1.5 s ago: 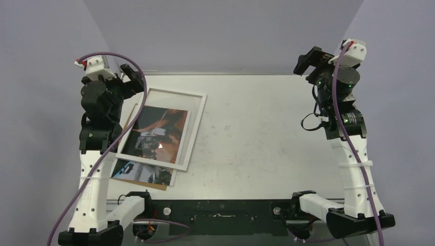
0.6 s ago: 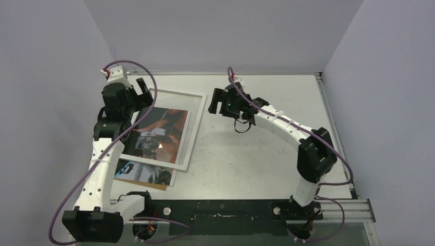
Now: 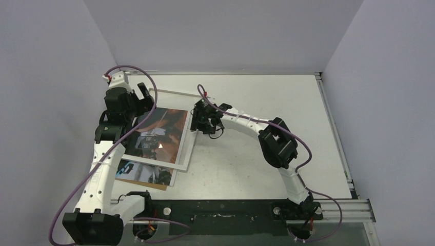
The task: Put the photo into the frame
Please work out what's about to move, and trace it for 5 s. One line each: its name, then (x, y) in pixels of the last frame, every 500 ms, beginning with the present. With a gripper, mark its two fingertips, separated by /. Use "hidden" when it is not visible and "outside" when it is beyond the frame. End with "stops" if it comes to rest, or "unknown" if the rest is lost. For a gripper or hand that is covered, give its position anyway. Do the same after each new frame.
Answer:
wooden picture frame with white front: (165, 126) (165, 126) (165, 126) (166, 125) (167, 125) (175, 129) (179, 131) (182, 131) (183, 131) (183, 130) (185, 126)
robot's left gripper: (130, 105)/(152, 98) (130, 108)/(152, 100) (131, 111)/(152, 103) (131, 112)/(152, 104) (132, 112)/(153, 104) (155, 117)/(171, 108) (179, 120)/(190, 109) (202, 118)/(213, 109) (209, 118)/(216, 111) (213, 115)/(216, 112) (215, 112)/(216, 111)
robot's right gripper: (192, 131)/(203, 133) (191, 137)/(204, 136) (189, 137)/(203, 136) (194, 136)/(201, 135) (195, 128)/(200, 128) (206, 127)/(211, 127) (209, 132)/(214, 132) (210, 130)/(215, 130) (210, 131)/(215, 131) (212, 131)/(217, 131) (211, 125)/(222, 126)

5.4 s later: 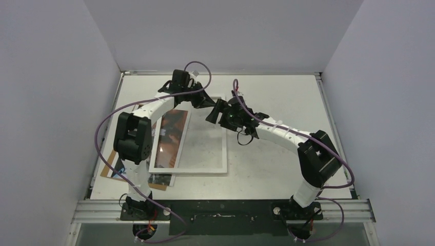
wooden picture frame with white front: (191, 134) (191, 134) (191, 134) (191, 134) (191, 132) (192, 130) (192, 129) (193, 133) (193, 133) (193, 132) (189, 125)
robot's left gripper: (215, 105)/(216, 104) (209, 108)/(214, 104) (207, 113)/(214, 108) (207, 117)/(216, 111) (210, 121)/(219, 115) (215, 119)/(225, 112) (220, 120)/(230, 112) (224, 121)/(233, 115) (226, 120)/(233, 115) (229, 118)/(233, 115) (223, 102)/(226, 100)
robot's right gripper: (207, 119)/(222, 124) (218, 121)/(230, 123) (224, 138)/(235, 137) (221, 142)/(230, 142) (223, 143)/(228, 143) (223, 135)/(228, 135) (223, 135)/(228, 135) (223, 137)/(228, 136) (224, 134)/(229, 134) (225, 133)/(230, 132) (221, 114)/(238, 118)

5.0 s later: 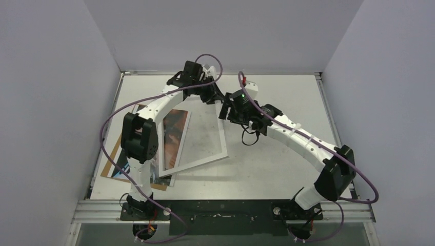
wooden picture frame with white front: (190, 126) (186, 117) (184, 114) (182, 115) (191, 112) (231, 97) (280, 93) (299, 109) (287, 114) (277, 118) (266, 122)
robot's left gripper: (223, 101)/(226, 99) (209, 84)/(212, 81) (204, 82)/(206, 80) (199, 80)/(202, 78) (196, 73)/(203, 63) (193, 71)/(202, 59) (183, 88)/(194, 78) (181, 98)/(194, 88) (180, 97)/(193, 87) (156, 111)/(169, 98) (157, 115)/(170, 103)
robot's right gripper: (221, 113)/(238, 117) (224, 88)/(238, 97) (192, 103)/(205, 104) (188, 104)/(192, 105) (192, 95)/(195, 97) (213, 83)/(217, 85) (277, 77)/(283, 79) (286, 91)/(292, 92) (260, 103)/(266, 102) (234, 127)/(239, 126) (223, 131)/(229, 130)

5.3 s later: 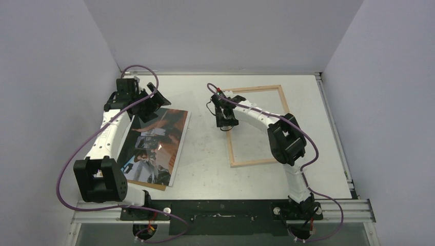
wooden picture frame with white front: (259, 125) (260, 125) (260, 125) (258, 125) (250, 123) stops
robot's left gripper: (157, 115)/(170, 103) (165, 120)/(178, 111) (159, 129)/(172, 119) (158, 131)/(170, 120) (150, 130)/(162, 120) (137, 137)/(150, 125) (142, 147)/(149, 138) (149, 136)/(152, 131) (152, 144)/(155, 140) (150, 145)/(154, 141) (149, 147)/(152, 143)
robot's right gripper: (223, 125)/(232, 125) (283, 109)/(299, 115) (283, 123)/(299, 125) (283, 121)/(292, 122) (277, 121)/(281, 121) (275, 120)/(287, 120) (251, 109)/(267, 109) (199, 117)/(211, 119) (195, 113)/(208, 116) (189, 113)/(200, 117) (188, 108)/(195, 116)

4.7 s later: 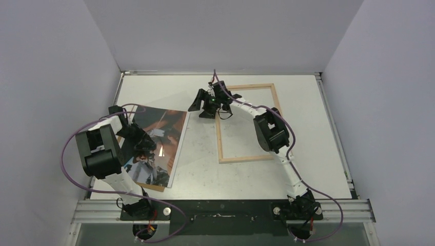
clear plastic sheet: (169, 133) (165, 132) (166, 134) (166, 133) (166, 131) (227, 102) (237, 110) (244, 120) (249, 121) (246, 117) (248, 122)
robot's left gripper: (150, 146)/(153, 142) (149, 147)/(152, 143) (149, 147)/(152, 143) (149, 147)/(153, 143) (146, 146)/(155, 135) (142, 121)/(154, 108) (173, 116)/(186, 106) (186, 112)/(198, 103) (192, 116)/(202, 108) (194, 114)/(204, 106) (204, 112)/(215, 109)
robot's right gripper: (188, 111)/(198, 116) (182, 109)/(187, 118) (189, 123)/(194, 125) (190, 120)/(192, 122) (192, 120)/(193, 120) (241, 80)/(241, 81) (261, 114)/(262, 115) (269, 113)/(269, 114) (273, 115)/(273, 115) (272, 109)/(272, 109) (276, 118)/(277, 118)

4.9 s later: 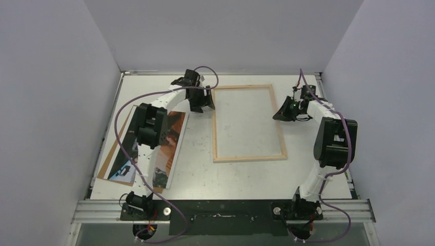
wooden picture frame with white front: (247, 122) (247, 122) (239, 122) (229, 120) stops
clear plastic sheet: (248, 122) (249, 122) (242, 114) (235, 110) (221, 105) (214, 99) (214, 111) (224, 118) (224, 120) stops
robot's left gripper: (203, 112)/(214, 108) (210, 113)/(213, 113) (203, 115)/(205, 114) (187, 113)/(192, 108) (182, 107)/(188, 102) (167, 109)/(173, 103) (166, 111)/(173, 105) (168, 111)/(174, 105) (170, 112)/(176, 107) (177, 112)/(183, 107) (185, 112)/(191, 106)
robot's right gripper: (274, 118)/(275, 118) (278, 115)/(279, 116) (265, 102)/(266, 103) (251, 89)/(251, 90) (237, 78)/(238, 78) (224, 74)/(225, 75) (226, 93)/(227, 94) (246, 107)/(247, 108) (245, 110)/(246, 111) (249, 110)/(249, 111) (251, 110)/(252, 111)

